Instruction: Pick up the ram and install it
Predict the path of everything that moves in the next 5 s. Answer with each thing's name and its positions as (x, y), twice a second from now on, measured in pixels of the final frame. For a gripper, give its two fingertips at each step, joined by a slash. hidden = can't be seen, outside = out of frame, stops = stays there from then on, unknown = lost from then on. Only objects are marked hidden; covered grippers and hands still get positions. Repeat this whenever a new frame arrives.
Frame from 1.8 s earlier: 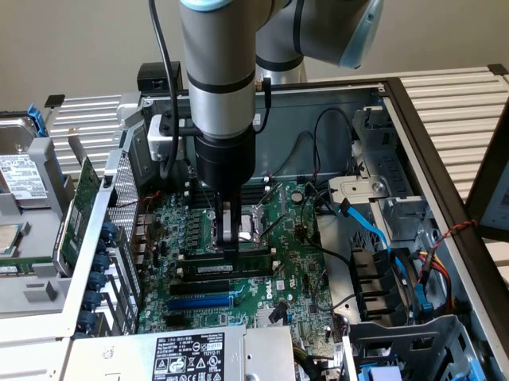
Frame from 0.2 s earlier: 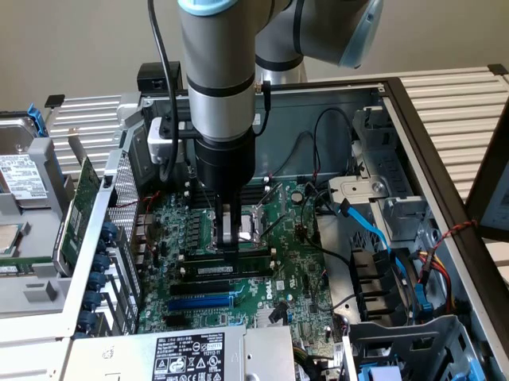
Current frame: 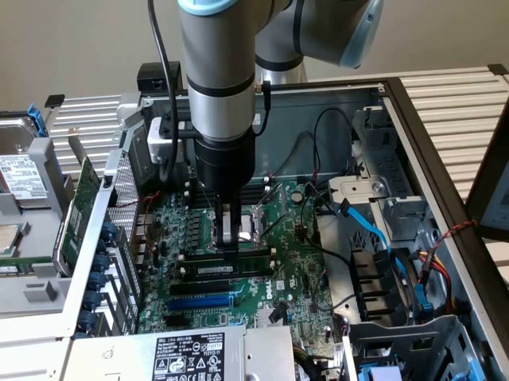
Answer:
black two-finger gripper: (231, 261)/(231, 257) (230, 252)/(230, 248) (229, 248)/(229, 244) (229, 248)/(230, 244) (228, 245)/(230, 241) (228, 242)/(230, 239) stops

